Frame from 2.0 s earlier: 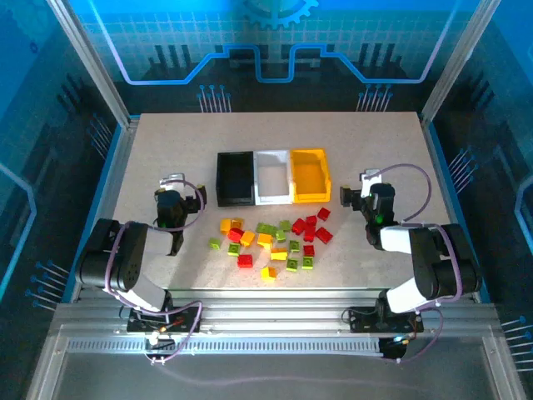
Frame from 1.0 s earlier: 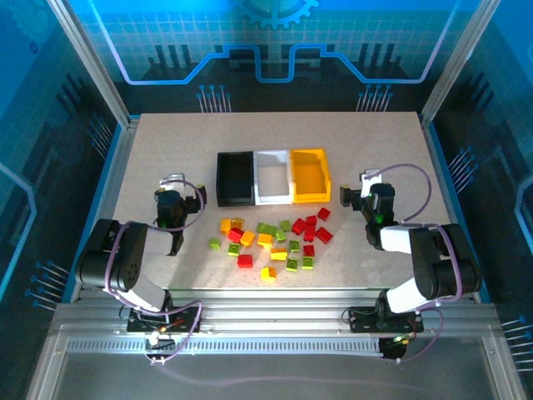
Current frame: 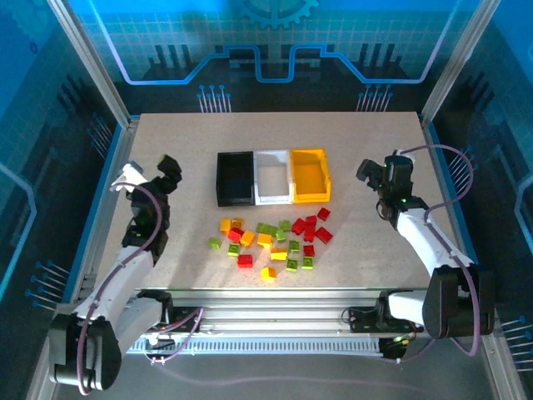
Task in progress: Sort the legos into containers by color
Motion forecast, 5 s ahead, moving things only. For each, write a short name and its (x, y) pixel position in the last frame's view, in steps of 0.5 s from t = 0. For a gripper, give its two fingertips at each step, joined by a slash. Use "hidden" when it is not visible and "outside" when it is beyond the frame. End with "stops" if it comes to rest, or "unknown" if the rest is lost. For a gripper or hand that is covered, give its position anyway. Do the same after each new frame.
red lego brick: (311, 222) (311, 222) hidden hidden hidden hidden hidden (316, 177) hidden hidden hidden
robot's left gripper: (142, 176)/(164, 158) (192, 189)/(211, 174) (204, 206)/(224, 192) (205, 208)/(225, 195) (205, 209)/(226, 195) (206, 210)/(226, 196) (207, 213)/(228, 200) (199, 230)/(220, 218) (203, 246)/(223, 239) (210, 240)/(220, 237) (213, 210)/(222, 208)
robot's right gripper: (368, 166)/(394, 180) (319, 207)/(343, 210) (290, 223)/(308, 219) (305, 215)/(321, 215) (306, 217)/(318, 217) (310, 217)/(318, 218) (308, 177)/(317, 178) (299, 163)/(319, 166) (304, 179)/(324, 181) (306, 176)/(325, 179) (310, 179)/(329, 182)

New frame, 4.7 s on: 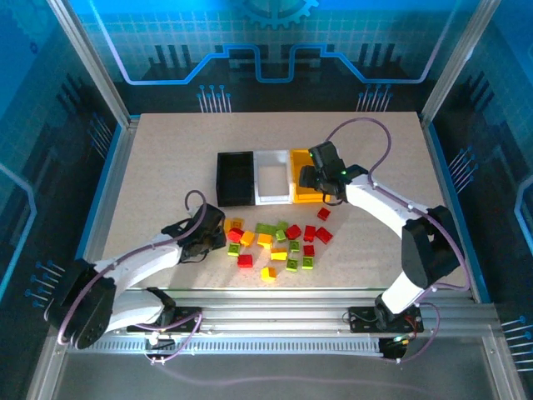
green lego brick: (307, 262) (307, 262) (307, 262) (307, 262) (337, 262) (349, 261) (353, 261) stops
yellow lego brick: (268, 273) (268, 273) (268, 273) (268, 273) (268, 273) hidden hidden (273, 184) (278, 181) stops
robot's left gripper: (211, 238)/(219, 236) (219, 180)/(228, 177) (224, 171)/(239, 166) (219, 171)/(246, 162) (193, 209)/(220, 199) (191, 211)/(219, 201) (192, 219)/(219, 209) (197, 230)/(222, 219) (200, 229)/(225, 219) stops
robot's right gripper: (306, 177)/(325, 180) (310, 186)/(329, 189) (304, 204)/(324, 205) (273, 243)/(292, 234) (260, 278)/(275, 265) (266, 280)/(277, 269) (264, 245)/(275, 237) (267, 177)/(279, 175) (275, 180)/(296, 179) (319, 216)/(342, 220) (321, 211)/(336, 215)

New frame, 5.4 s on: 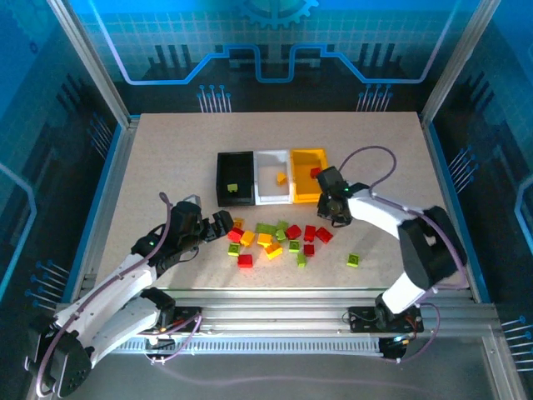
robot's left gripper: (203, 229)/(228, 219) (204, 231)/(228, 221) (204, 234)/(228, 225) (209, 231)/(230, 224) (206, 227)/(222, 223) (211, 226)/(220, 223) (266, 181)/(274, 179) (271, 174)/(294, 171) (257, 192)/(285, 192) (225, 223)/(253, 221) (203, 228)/(232, 222)
robot's right gripper: (325, 211)/(334, 213) (309, 168)/(319, 170) (298, 163)/(318, 166) (298, 173)/(319, 175) (299, 174)/(321, 177) (302, 175)/(323, 178) (317, 203)/(338, 206) (331, 222)/(354, 228) (340, 249)/(363, 256) (342, 256)/(354, 260) (291, 204)/(300, 204)

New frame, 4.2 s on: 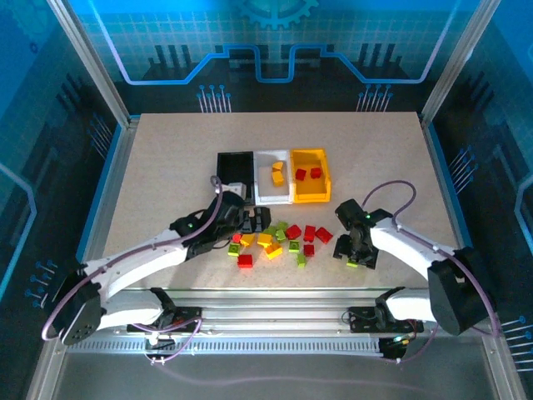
green lego brick: (353, 261) hidden hidden hidden (229, 173) hidden hidden hidden hidden (229, 173) (229, 173)
yellow lego brick: hidden hidden hidden (237, 224) hidden hidden hidden hidden hidden (272, 188) (272, 191)
robot's left gripper: (238, 214)/(266, 213) (218, 225)/(246, 221) (199, 232)/(227, 224) (197, 236)/(225, 228) (216, 232)/(238, 228) (226, 225)/(243, 224) (229, 219)/(238, 218) (262, 177)/(271, 176) (271, 175)/(289, 174) (266, 181)/(294, 182) (243, 210)/(271, 209)
robot's right gripper: (342, 256)/(363, 263) (340, 248)/(349, 250) (254, 186)/(262, 185) (226, 175)/(244, 171) (240, 170)/(260, 167) (261, 184)/(281, 182) (270, 182)/(290, 181) (302, 198)/(322, 201) (315, 220)/(336, 223) (320, 236)/(341, 239) (322, 235)/(341, 237)

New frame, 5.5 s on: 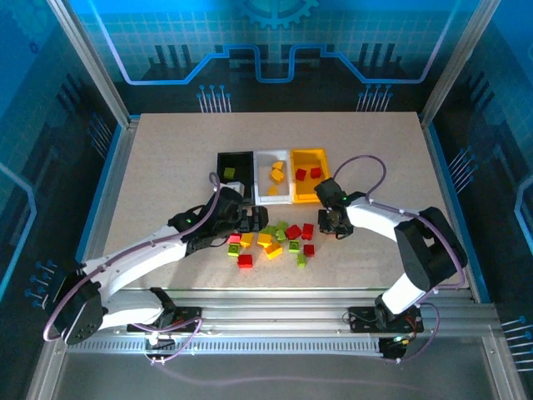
red lego brick: (329, 228) hidden hidden hidden hidden hidden hidden (321, 187) (321, 187) hidden hidden
red lego brick: (307, 232) (307, 232) (307, 232) (307, 232) (309, 232) hidden hidden (307, 180) stops
robot's left gripper: (234, 215)/(263, 214) (222, 226)/(250, 224) (218, 229)/(246, 226) (216, 231)/(244, 227) (214, 231)/(242, 227) (214, 231)/(242, 227) (214, 234)/(242, 230) (219, 245)/(246, 245) (232, 261)/(253, 266) (242, 252)/(253, 254) (224, 185)/(236, 182)
robot's right gripper: (327, 226)/(335, 227) (309, 170)/(317, 171) (300, 163)/(317, 165) (302, 208)/(322, 210) (302, 224)/(317, 227) (308, 226)/(316, 227) (305, 170)/(313, 171) (298, 161)/(317, 164) (303, 173)/(323, 176) (306, 176)/(326, 179) (308, 192)/(328, 195)

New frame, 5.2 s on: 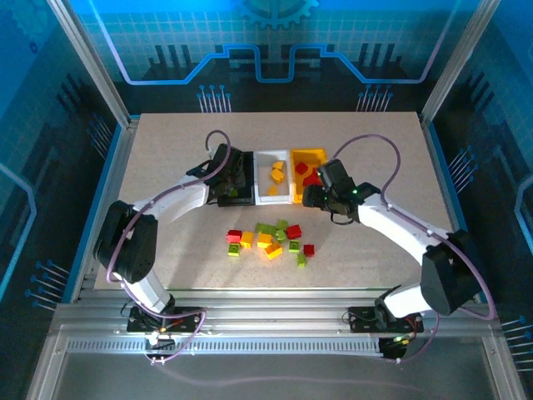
red lego brick: (309, 250) (309, 250) (309, 250) (309, 250) (311, 251) hidden hidden (301, 176) stops
robot's left gripper: (225, 178)/(237, 176) (269, 155)/(281, 154) (297, 161)/(319, 161) (266, 169)/(293, 167) (231, 214)/(257, 210) (220, 223)/(247, 219) (214, 232)/(241, 228) (218, 240)/(241, 238) (227, 232)/(242, 231) (220, 234)/(240, 233) (224, 239)/(236, 239)
robot's right gripper: (309, 196)/(329, 199) (318, 210)/(339, 214) (325, 215)/(347, 219) (308, 239)/(330, 240) (309, 248)/(325, 248) (317, 219)/(325, 220) (306, 168)/(317, 169) (301, 166)/(320, 169) (303, 172)/(322, 176) (305, 176)/(325, 180) (306, 179)/(326, 183)

